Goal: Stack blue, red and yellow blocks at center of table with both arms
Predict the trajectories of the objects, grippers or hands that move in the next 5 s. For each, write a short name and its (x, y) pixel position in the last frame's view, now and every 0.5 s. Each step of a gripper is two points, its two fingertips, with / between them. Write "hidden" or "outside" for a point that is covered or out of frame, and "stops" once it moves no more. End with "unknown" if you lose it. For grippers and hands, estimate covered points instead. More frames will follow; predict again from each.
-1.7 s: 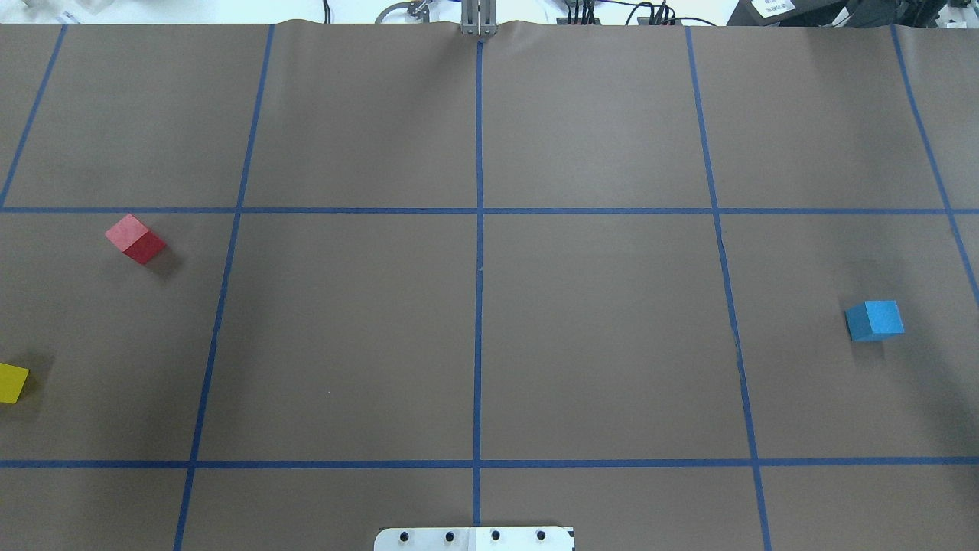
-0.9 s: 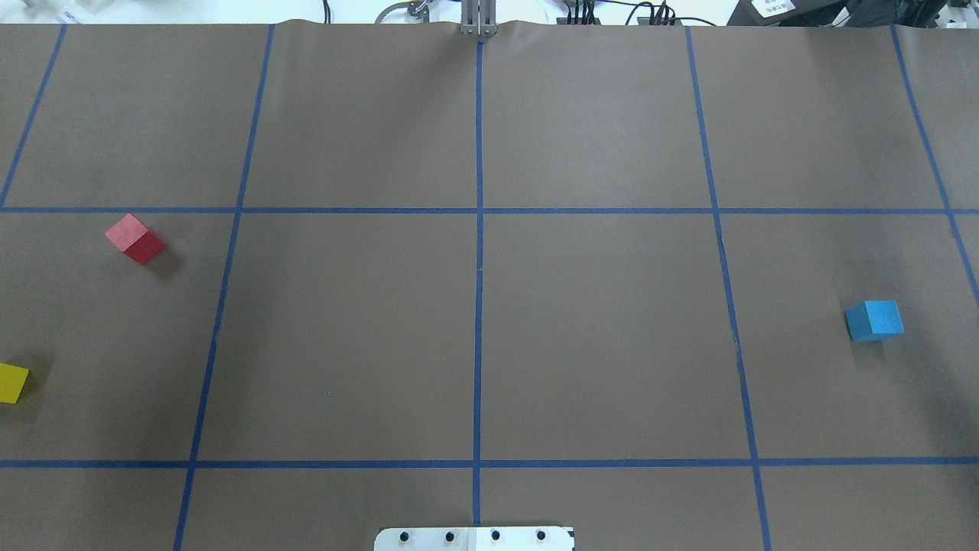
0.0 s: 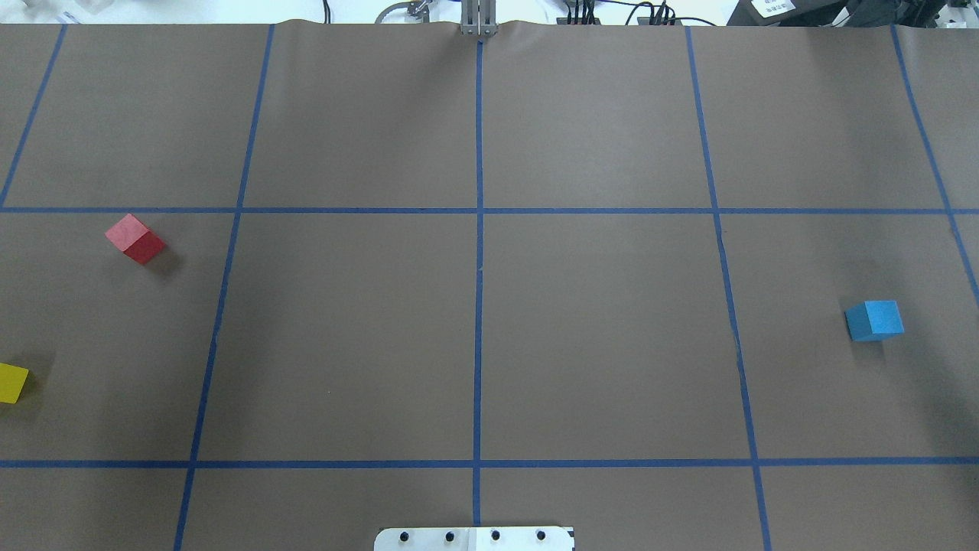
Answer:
robot's right gripper: outside outside outside (938, 269)/outside (888, 298)/(945, 298) (866, 307)/(922, 307) (855, 310)/(908, 310) (857, 315)/(908, 315) (855, 319)/(905, 319) (855, 322)/(900, 321) (852, 318)/(883, 318)

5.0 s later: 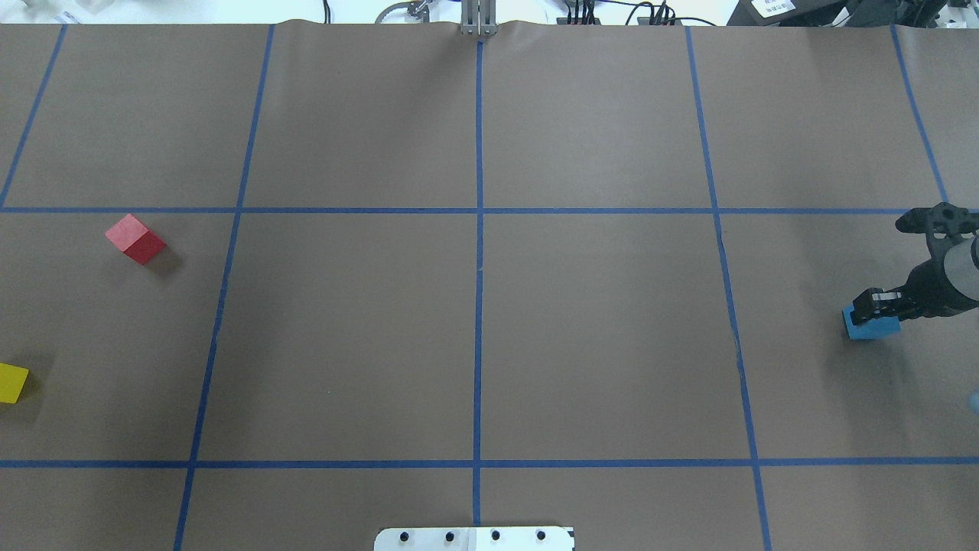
blue block: (870, 320) (788, 291) (698, 263) (569, 249) (515, 248) (498, 256) (493, 257) (488, 258) stops
robot's right gripper: (853, 319)/(885, 318) (810, 294)/(839, 293) (678, 261)/(709, 262) (543, 246)/(575, 248) (494, 247)/(525, 248) (483, 257)/(514, 258) (477, 255)/(508, 257) (472, 257)/(503, 259) stops

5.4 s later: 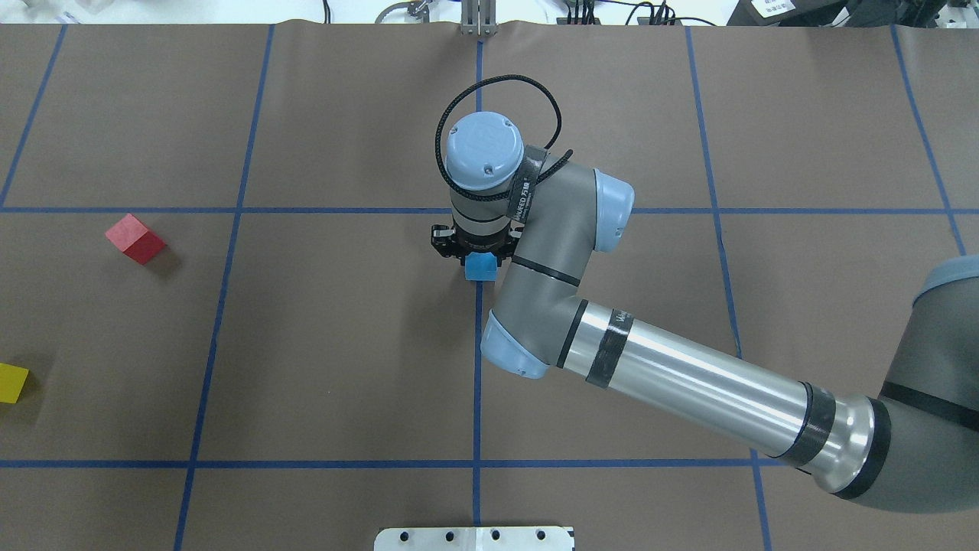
robot's left gripper: outside outside outside outside outside/(48, 227) (69, 244)/(129, 221) (108, 238)/(165, 216) (108, 242)/(166, 220) (107, 245)/(164, 223) stops
robot's right gripper: (467, 262)/(498, 263) (467, 263)/(498, 262) (448, 255)/(502, 255) (509, 231)/(566, 236) (655, 245)/(712, 243) (705, 250)/(761, 246) stops

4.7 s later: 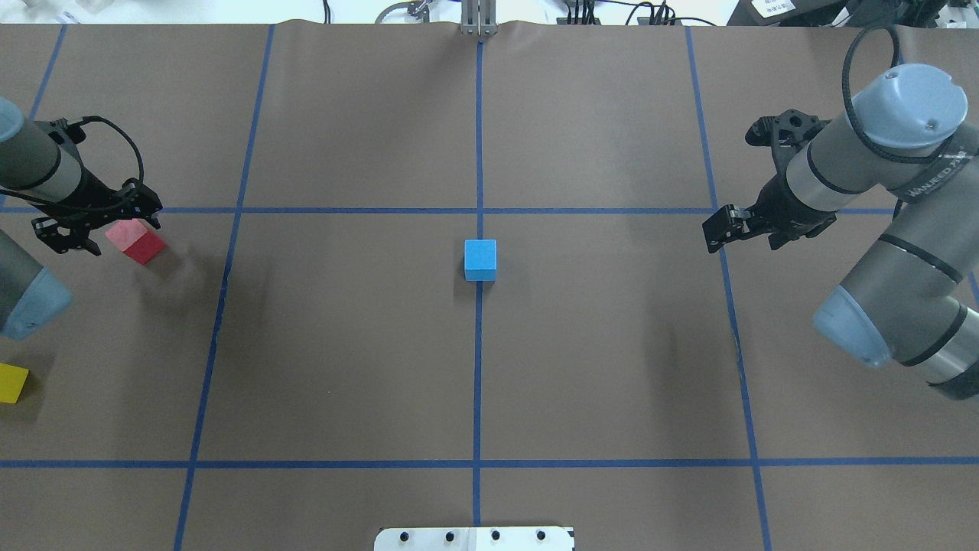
red block: (135, 239) (135, 239) (135, 239) (148, 233) (192, 213) (236, 193) (304, 193) (403, 215) (457, 223) (472, 229) (476, 234)
robot's left gripper: (102, 250)/(157, 227) (103, 250)/(158, 226) (105, 250)/(160, 225) (111, 249)/(161, 224) (129, 240)/(159, 224) (185, 192)/(216, 175) (290, 196)/(325, 186) (392, 212)/(427, 211) (455, 223)/(489, 226) (459, 227)/(492, 231) (461, 233)/(494, 234)
robot's right gripper: (711, 248)/(768, 245) (711, 248)/(768, 245) (712, 248)/(769, 245) (716, 248)/(773, 245) (718, 247)/(775, 244) (718, 247)/(775, 243) (722, 247)/(779, 244) (750, 244)/(810, 243) (768, 244)/(828, 244) stops

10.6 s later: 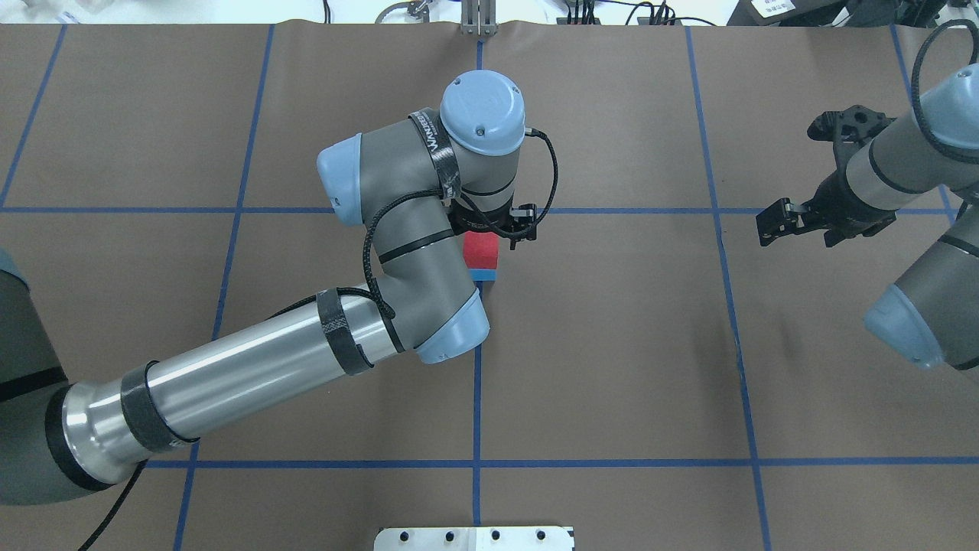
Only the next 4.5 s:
robot's left gripper: (452, 241)/(510, 245) (402, 252)/(464, 257) (209, 286)/(273, 297) (19, 318)/(74, 334) outside outside outside/(15, 361) outside/(13, 375) outside/(23, 382) outside/(17, 385)

